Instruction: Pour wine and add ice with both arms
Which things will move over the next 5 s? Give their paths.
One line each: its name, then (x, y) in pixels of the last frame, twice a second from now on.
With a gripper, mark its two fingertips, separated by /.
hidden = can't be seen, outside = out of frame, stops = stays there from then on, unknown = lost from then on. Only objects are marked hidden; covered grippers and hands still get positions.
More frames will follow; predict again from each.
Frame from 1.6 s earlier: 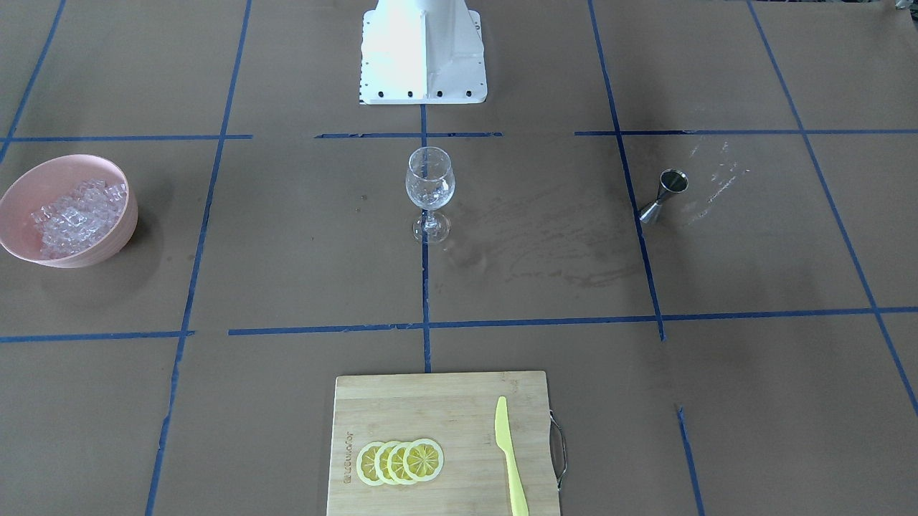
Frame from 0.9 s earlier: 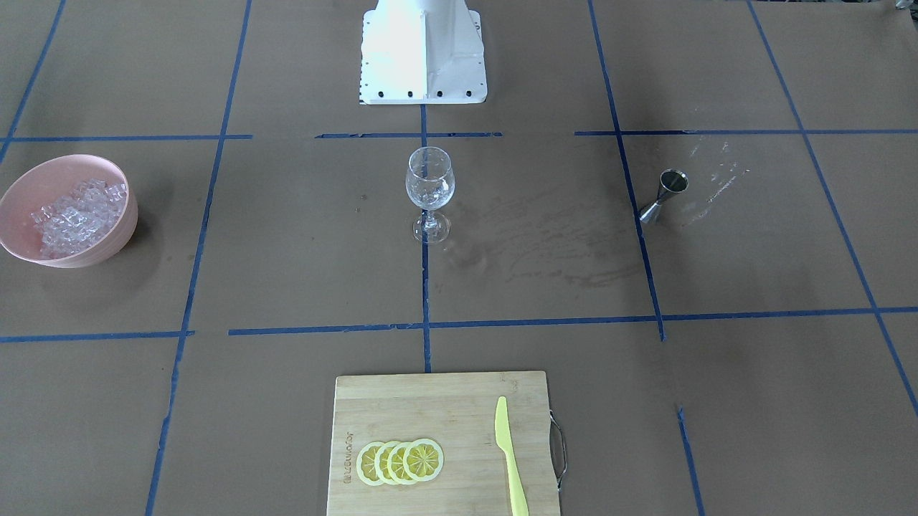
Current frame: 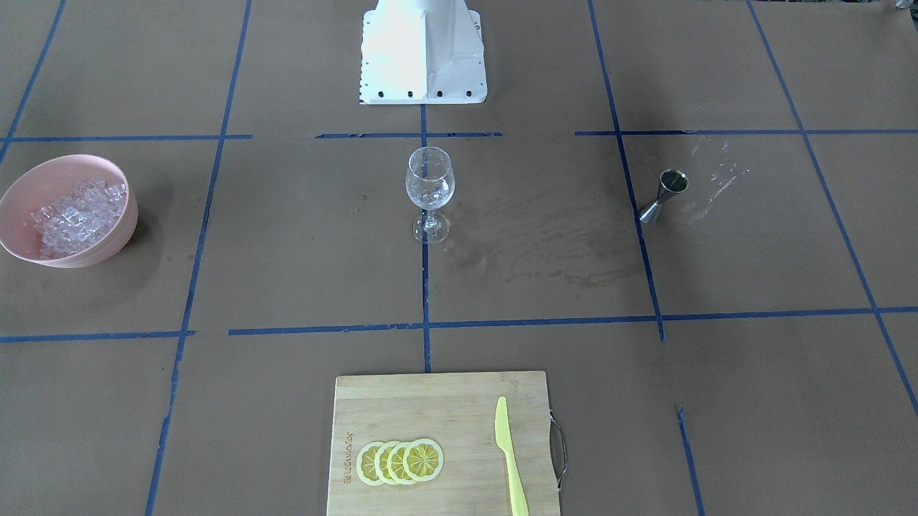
robot's left gripper: outside outside outside outside/(894, 160) (848, 199)/(784, 174) (781, 195)/(723, 179) (729, 185)/(674, 175) (715, 181)/(664, 175) (706, 184)/(656, 179) (695, 194)/(646, 190) (687, 202)/(640, 199)

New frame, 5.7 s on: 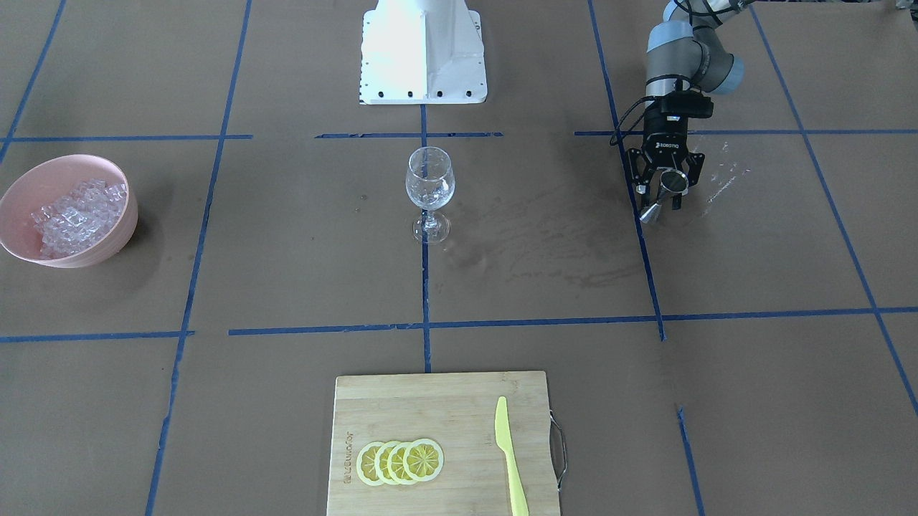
steel jigger: (664, 195) (665, 195) (665, 195) (665, 194) (662, 187) (645, 176) (602, 162) (546, 159) (511, 160) (477, 160) (476, 163)
robot's left gripper: (677, 209)/(646, 207) (672, 210)/(649, 208) (671, 209)/(651, 208) (668, 210)/(657, 209) (666, 207)/(655, 206) (650, 193)/(638, 192) (605, 181)/(593, 178) (542, 179)/(529, 176) (485, 175)/(472, 173) (479, 180)/(466, 179) (481, 186)/(469, 185)

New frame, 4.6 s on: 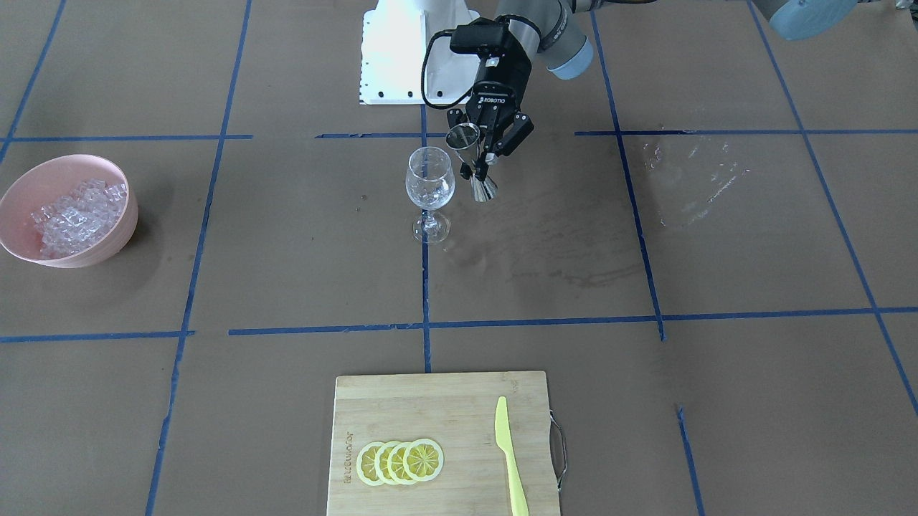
steel jigger: (472, 161) (477, 163) (482, 166) (485, 165) (487, 164) (485, 163) (480, 162) (476, 157) (489, 149) (513, 138) (538, 128)
robot's left gripper: (479, 182)/(467, 180) (481, 186)/(470, 185) (490, 185)/(480, 187) (497, 184)/(489, 187) (498, 180)/(491, 184) (494, 178)/(489, 183) (487, 173)/(485, 180) (480, 170)/(480, 176) (483, 156)/(481, 164) (496, 146)/(488, 153) (533, 145)/(522, 148)

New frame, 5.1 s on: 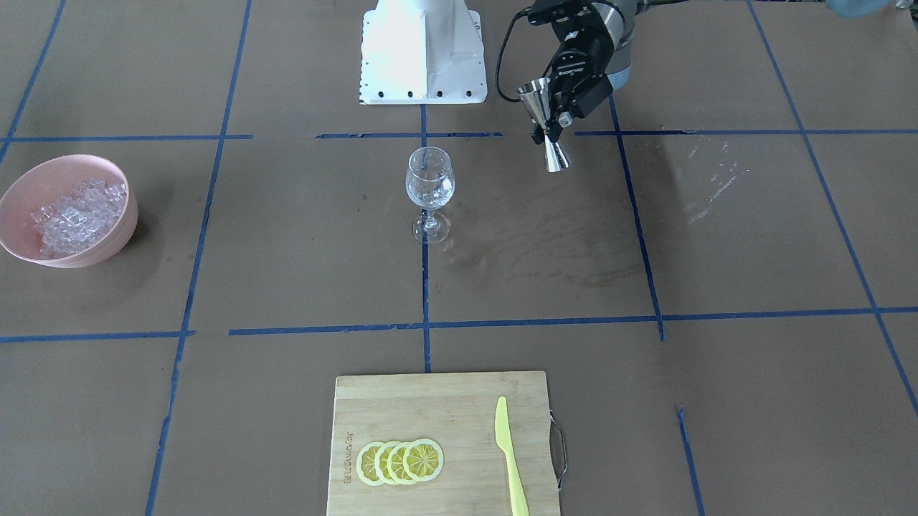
steel jigger: (545, 125) (605, 106) (644, 123) (657, 140) (660, 155) (664, 170) (665, 175) (665, 178) (665, 182) stops
robot's left gripper: (550, 139)/(538, 141) (608, 120)/(595, 116) (641, 142)/(628, 137) (661, 162)/(649, 157) (658, 179)/(647, 174) (659, 188)/(648, 184) (660, 192)/(649, 188) (661, 196)/(650, 192) (661, 200)/(651, 195) (658, 203)/(648, 198) (658, 204)/(644, 198)

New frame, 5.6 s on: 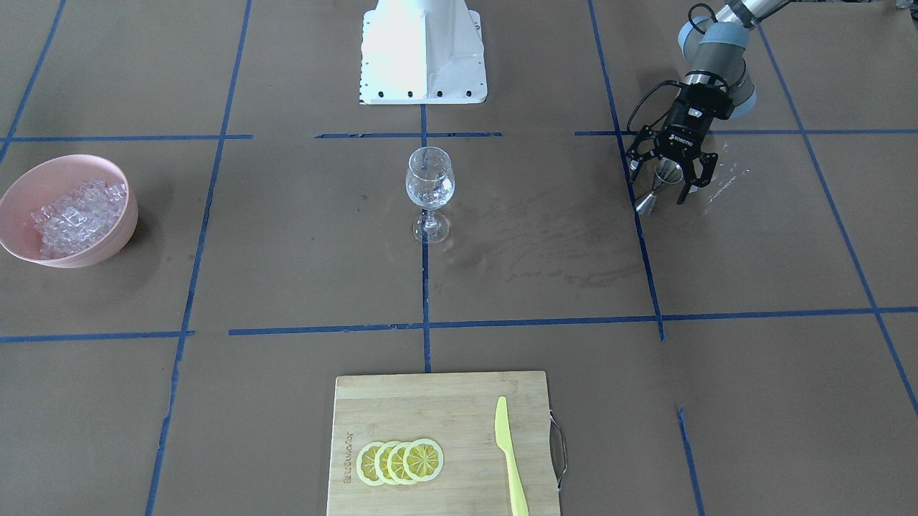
robot's left gripper: (678, 203)/(633, 185) (696, 198)/(647, 181) (715, 198)/(663, 182) (759, 233)/(702, 214) (867, 271)/(801, 252) outside outside outside outside stops
robot's right gripper: outside outside outside outside outside outside outside outside outside (27, 219)/outside (81, 202)/(22, 217)

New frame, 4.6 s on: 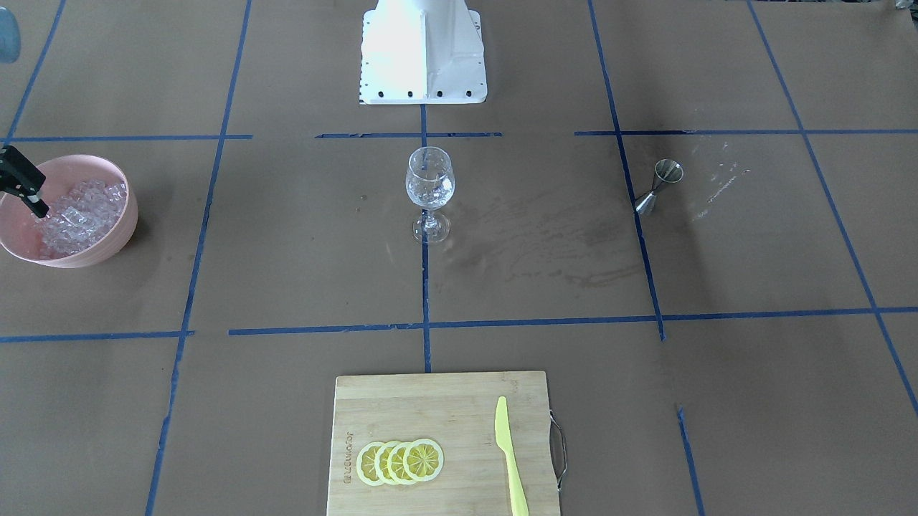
clear ice cube: (72, 218) (72, 218) (72, 218) (72, 218) (73, 215) (79, 205) (143, 189) (251, 170) (358, 150) (407, 147) (432, 149)
robot's right gripper: (38, 216)/outside (87, 202)/(27, 218) (93, 201)/(38, 225) (90, 208)/(46, 228) (81, 217)/(67, 223) (79, 204)/(65, 211) (121, 193)/(106, 201) (250, 174)/(235, 181) (368, 139)/(352, 143) (438, 148)/(423, 150) (443, 148)/(428, 149)

